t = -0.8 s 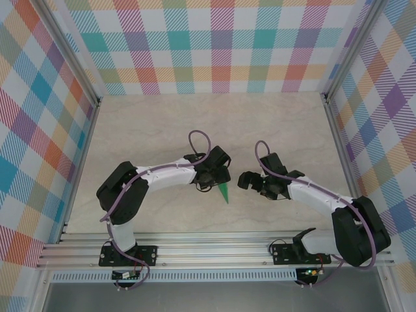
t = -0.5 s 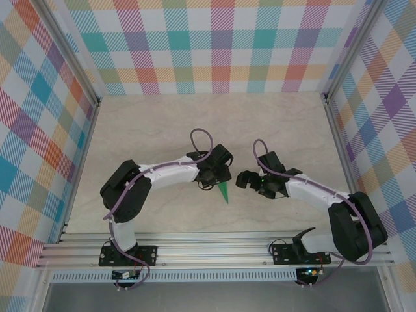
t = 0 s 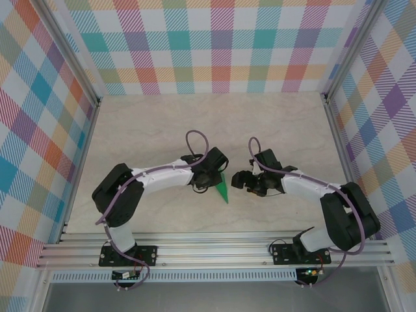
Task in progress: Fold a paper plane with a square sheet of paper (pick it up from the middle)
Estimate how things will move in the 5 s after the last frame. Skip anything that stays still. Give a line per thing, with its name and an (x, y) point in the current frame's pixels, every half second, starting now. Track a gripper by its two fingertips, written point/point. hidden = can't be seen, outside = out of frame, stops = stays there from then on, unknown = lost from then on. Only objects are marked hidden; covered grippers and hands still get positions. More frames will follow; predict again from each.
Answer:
green paper plane: (221, 183) (219, 183) (219, 183) (219, 183) (219, 183) (220, 183) (220, 183) (228, 157) (216, 138) (220, 147) (218, 146)
robot's left gripper: (211, 181)/(214, 180) (209, 182)/(209, 182) (208, 183)/(209, 183) (209, 182)/(210, 182) (209, 183)/(210, 183) (209, 183)/(210, 182) (209, 182)/(211, 182) (193, 177)/(201, 174) (170, 182)/(179, 177) (166, 185)/(176, 180) (166, 186)/(177, 180)
robot's right gripper: (233, 184)/(247, 190) (224, 181)/(235, 185) (217, 182)/(227, 185) (215, 183)/(224, 185) (216, 187)/(223, 188) (216, 188)/(221, 188) (219, 188)/(220, 188) (232, 166)/(233, 166) (219, 145)/(220, 145) (221, 154)/(223, 154) (217, 148)/(226, 147)

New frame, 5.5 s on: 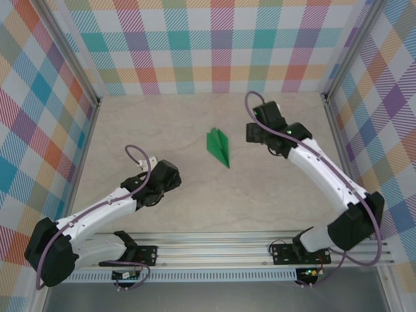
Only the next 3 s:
robot's left gripper: (152, 183)/(172, 175) (116, 173)/(139, 161) (116, 167)/(139, 159) (124, 158)/(146, 153) (129, 158)/(151, 154) stops
robot's right gripper: (253, 131)/(275, 130) (284, 162)/(307, 166) (274, 154)/(296, 154) (275, 149)/(297, 149) stops

